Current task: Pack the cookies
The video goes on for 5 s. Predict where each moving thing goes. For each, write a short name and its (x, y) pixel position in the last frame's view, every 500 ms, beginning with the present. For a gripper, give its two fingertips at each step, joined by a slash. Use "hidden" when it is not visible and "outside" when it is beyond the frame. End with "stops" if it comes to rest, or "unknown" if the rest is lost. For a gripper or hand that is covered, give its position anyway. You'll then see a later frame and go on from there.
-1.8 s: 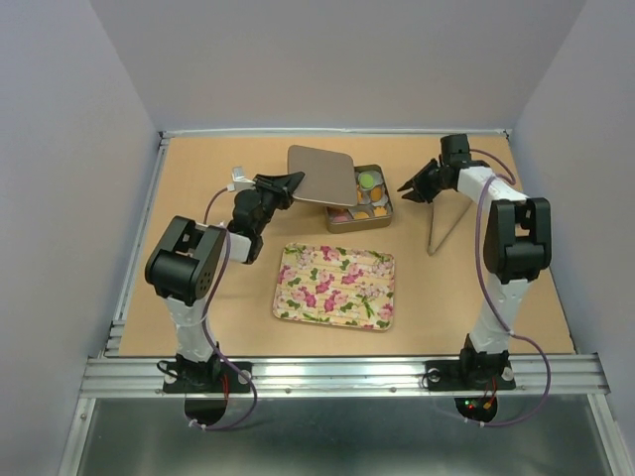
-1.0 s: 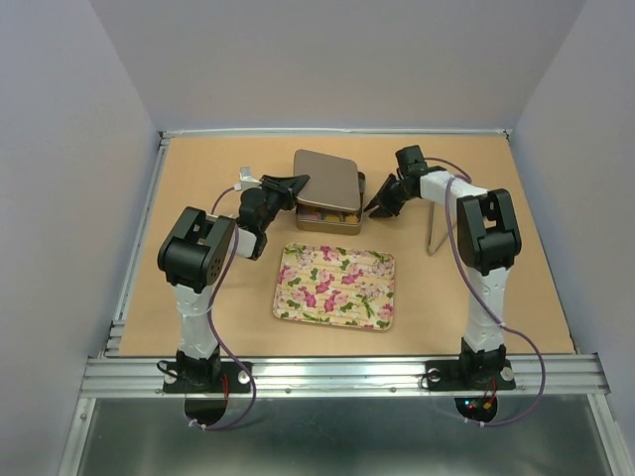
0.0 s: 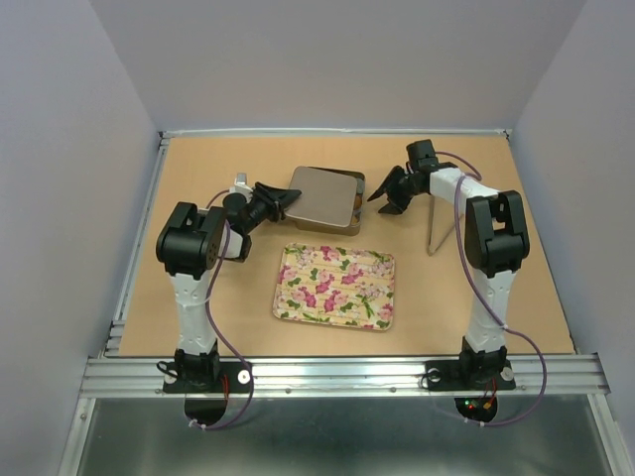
robot's left gripper: (300, 197)/(300, 190) (299, 193)/(299, 182) (304, 184)/(308, 172) (305, 182)/(314, 169) (302, 177)/(317, 163) (286, 180)/(305, 168) (278, 187)/(298, 177) (274, 190)/(294, 182) (280, 212)/(297, 205) (285, 212)/(301, 205) (291, 203)/(306, 195)
robot's right gripper: (368, 200)/(377, 211) (363, 196)/(372, 207) (359, 189)/(367, 201) stops

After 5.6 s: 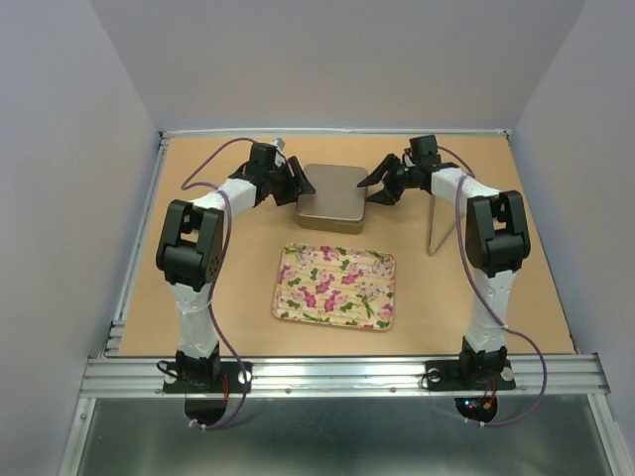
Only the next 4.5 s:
robot's left gripper: (301, 198)/(316, 191) (302, 191)/(319, 185) (302, 190)/(320, 185) (300, 191)/(320, 185) (276, 177)/(299, 168) (264, 161)/(287, 150) (239, 149)/(266, 140) (183, 199)/(214, 188) (178, 245)/(210, 233) (189, 223)/(221, 216)
robot's right gripper: (357, 186)/(364, 198) (356, 187)/(364, 199) (358, 190)/(364, 200) (358, 199)/(364, 210) (357, 199)/(365, 211) (360, 183)/(370, 196) (379, 158)/(391, 169) (404, 168)/(421, 175) (412, 195)/(429, 202) (409, 199)/(429, 209)

